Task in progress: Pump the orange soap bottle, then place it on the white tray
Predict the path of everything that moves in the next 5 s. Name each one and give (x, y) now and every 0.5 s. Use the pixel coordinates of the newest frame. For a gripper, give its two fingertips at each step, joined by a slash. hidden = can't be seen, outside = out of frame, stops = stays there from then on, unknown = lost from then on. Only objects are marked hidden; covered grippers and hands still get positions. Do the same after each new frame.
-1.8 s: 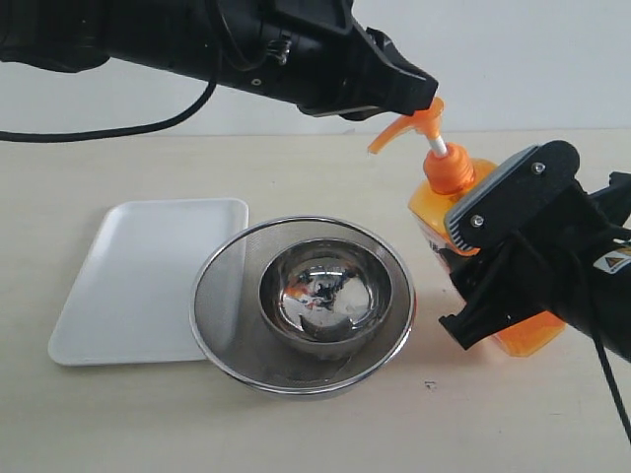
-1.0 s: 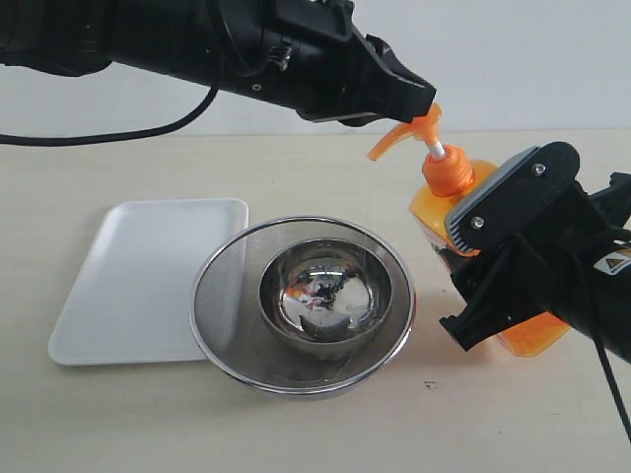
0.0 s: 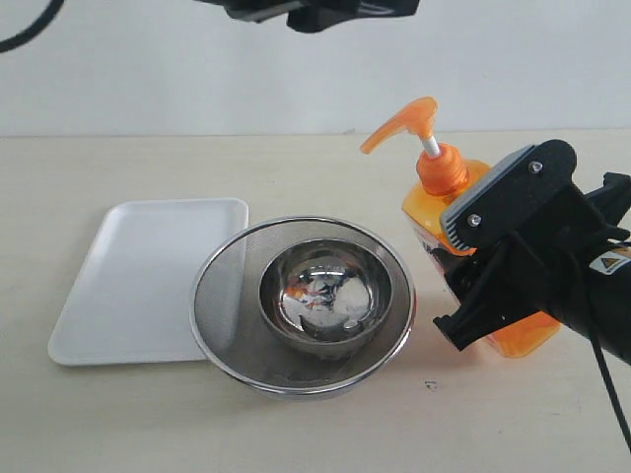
orange soap pump bottle: (477, 247) (477, 247) (477, 246) (477, 245) (477, 244) (477, 243) (477, 243) (477, 243) (485, 240) (499, 239) (503, 243)
robot's left gripper: outside outside (39, 16)/(44, 18) outside outside outside outside outside outside stops
robot's right gripper: (441, 254)/(496, 206) (441, 253)/(496, 206) (441, 251)/(498, 205) (441, 250)/(498, 205) (441, 249)/(499, 205) (441, 248)/(500, 205) (441, 248)/(500, 205) (441, 248)/(500, 205) (442, 245)/(502, 206) (474, 228)/(546, 217) (473, 229)/(545, 221)

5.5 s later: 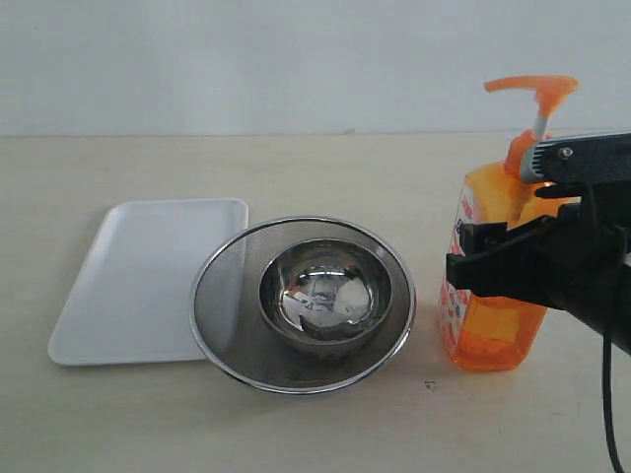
orange soap pump bottle: (507, 246) (508, 247) (505, 244) (504, 242) (495, 240) (484, 229) (486, 227) (498, 239) (500, 245) stops
robot's right gripper: (466, 235)/(545, 228) (471, 213)/(553, 205) (464, 188)/(548, 177) (476, 144)/(565, 130) (492, 142)/(534, 137) (463, 121)/(504, 115) (466, 110)/(508, 104) (494, 135)/(537, 130) (490, 138)/(532, 133) (493, 110)/(546, 104) (505, 104)/(525, 101)

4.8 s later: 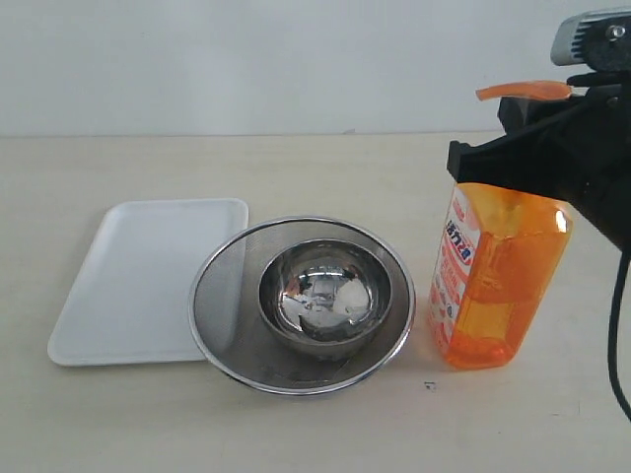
orange soap pump bottle: (500, 247) (498, 246) (477, 158) (477, 87) (315, 91) (191, 91) (136, 105) (126, 134) (142, 158) (146, 168) (141, 180)
robot's right gripper: (508, 106)/(528, 104) (495, 96)/(515, 94) outside outside outside outside outside outside (119, 18)/(137, 16) (123, 15)/(142, 15) (112, 39)/(141, 38)

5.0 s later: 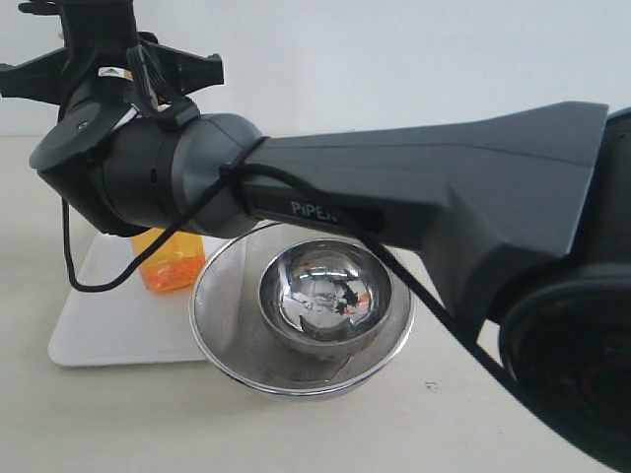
orange soap pump bottle: (141, 180) (125, 186) (116, 189) stops
robot's left gripper: outside outside outside outside outside outside outside outside outside outside/(42, 232) outside/(76, 225)
robot's right gripper: (112, 39)/(141, 38) (59, 36)/(149, 28) (60, 29)/(149, 15) outside (182, 12)/(183, 11) (263, 9)/(264, 9) (400, 146)/(400, 146) (464, 179)/(464, 178) (478, 173)/(478, 173) (473, 168)/(473, 167) (473, 162)/(474, 162)

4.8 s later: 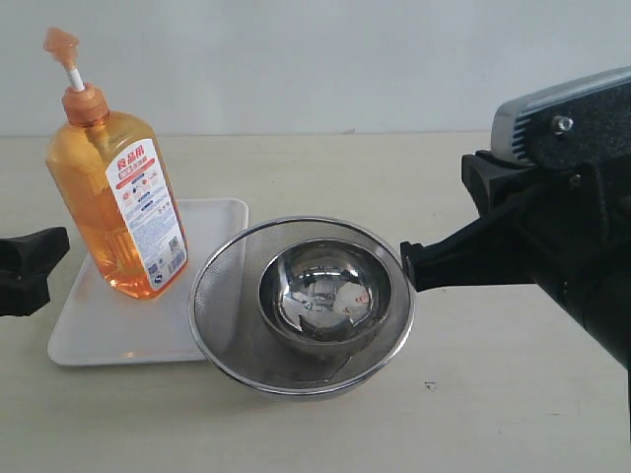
orange soap pump bottle: (116, 189) (116, 189) (117, 188) (118, 188) (119, 187) (120, 187) (121, 187) (130, 187) (139, 189) stops
white rectangular tray: (150, 282) (150, 282) (150, 282) (150, 282) (150, 282) (150, 282) (150, 282) (161, 285) (169, 287) stops
metal mesh strainer: (302, 305) (302, 305) (302, 305) (302, 305) (302, 305) (302, 305) (302, 305) (309, 307) (314, 307) stops
robot's left gripper: outside/(59, 237) (11, 224)/(109, 242) (50, 176)/(143, 194) (61, 180)/(152, 201) (60, 167)/(152, 188) (72, 172)/(147, 188) (77, 176)/(140, 184) (95, 188)/(152, 186) (103, 189)/(159, 186) (104, 203)/(170, 198) (91, 203)/(169, 204)

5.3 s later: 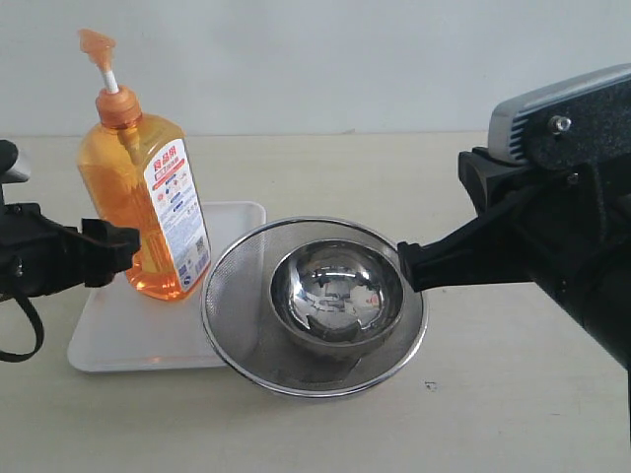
robot's left gripper: (78, 235)/(135, 237) (43, 205)/(48, 205) (79, 199)/(83, 199) (92, 185)/(96, 185) (105, 191)/(109, 191) (71, 179)/(75, 178) outside outside outside outside outside
robot's right gripper: (468, 162)/(469, 162) (463, 167)/(463, 167) (459, 168)/(460, 167) (456, 167)/(456, 167) (455, 167)/(455, 166) (455, 166)/(455, 166) (483, 155)/(484, 155) (516, 141)/(516, 141) stops

